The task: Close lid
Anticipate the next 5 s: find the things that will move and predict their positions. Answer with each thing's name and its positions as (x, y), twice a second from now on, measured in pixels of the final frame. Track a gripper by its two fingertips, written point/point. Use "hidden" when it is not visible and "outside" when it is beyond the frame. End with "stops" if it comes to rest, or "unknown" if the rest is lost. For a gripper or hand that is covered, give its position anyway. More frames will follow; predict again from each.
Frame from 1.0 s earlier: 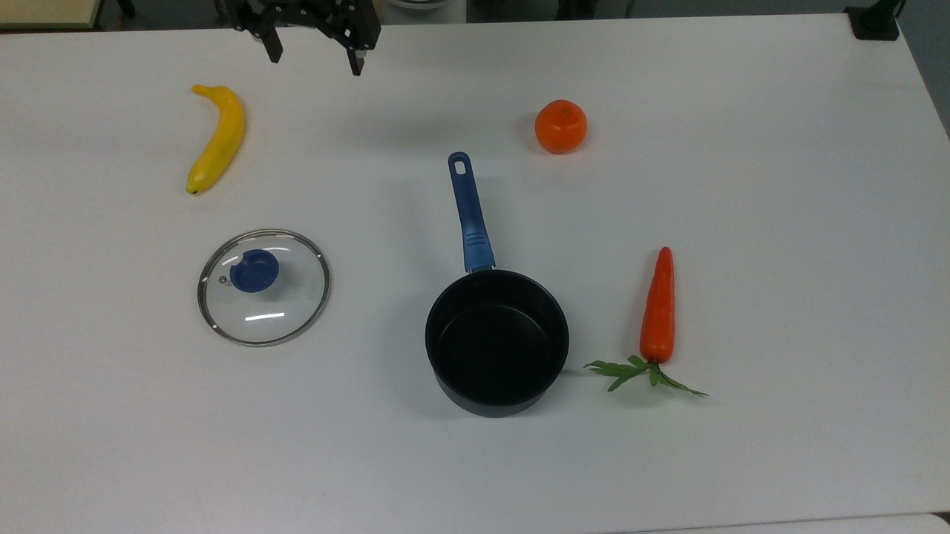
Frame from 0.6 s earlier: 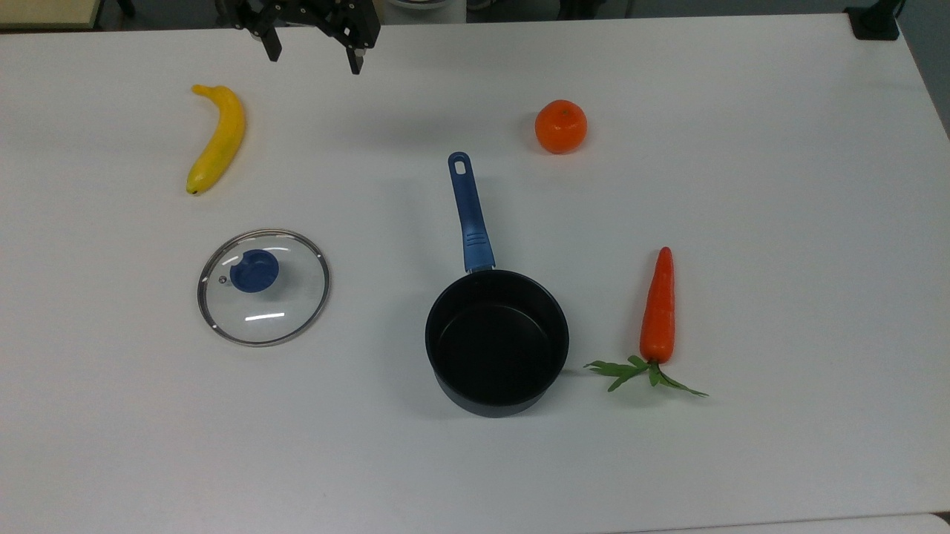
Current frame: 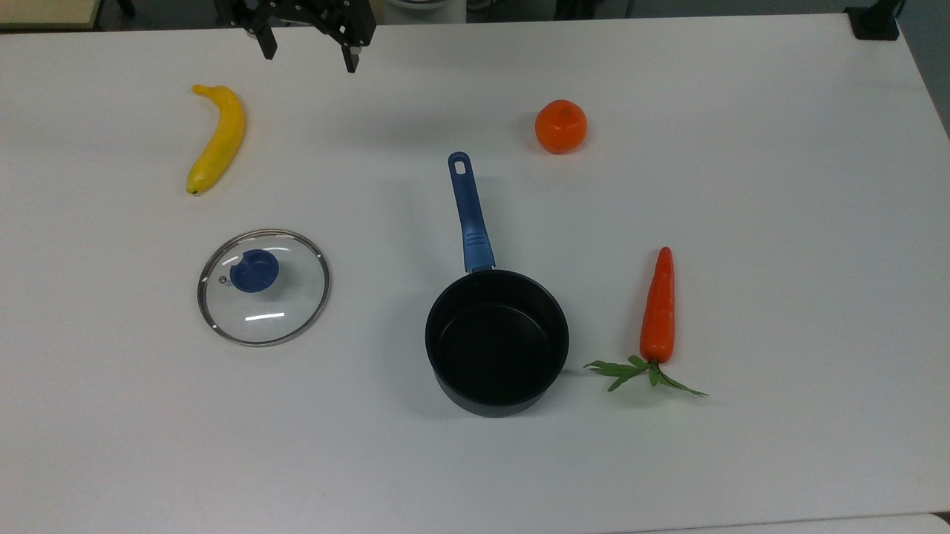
glass lid with blue knob: (263, 286) (263, 286) (263, 286) (263, 286) (263, 286) (263, 286) (261, 285) (257, 285) (246, 263) (267, 242) (351, 258)
gripper: (276, 55)/(350, 67) (274, 55)/(348, 66) (231, 85)/(304, 99) (187, 185)/(254, 204) (200, 248)/(258, 269) (221, 261)/(273, 285) (238, 260)/(283, 282) (237, 263)/(272, 281) (224, 254)/(260, 271) (222, 202)/(261, 219) (332, 232)/(378, 243)

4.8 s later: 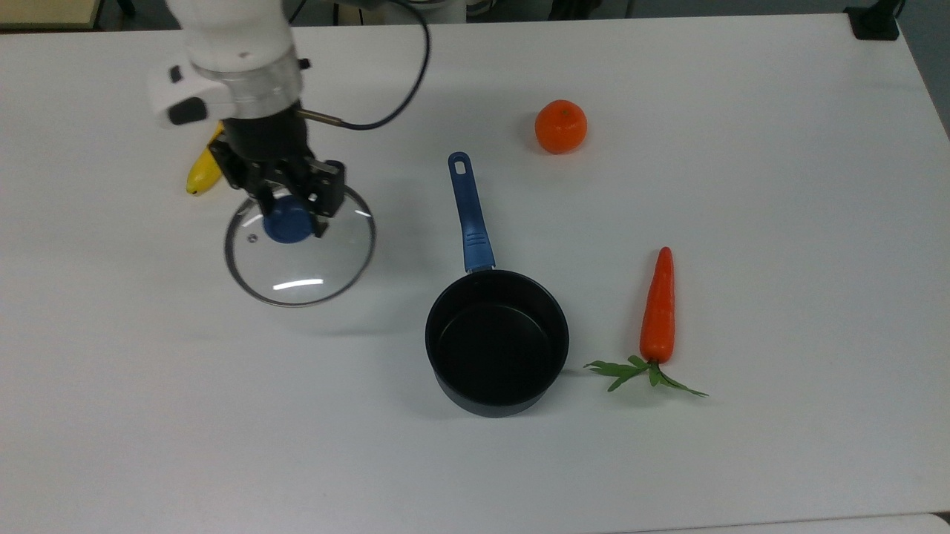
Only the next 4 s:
glass lid with blue knob: (300, 243) (410, 274) (447, 306) (476, 330) (488, 333) (494, 336) (498, 340) stops
gripper: (273, 216)/(317, 230) (388, 248)/(437, 256) (436, 288)/(485, 295) (454, 305)/(504, 312) (466, 311)/(515, 317) (473, 316)/(522, 321) (478, 319)/(526, 325) (478, 325)/(529, 331) (447, 314)/(524, 324)

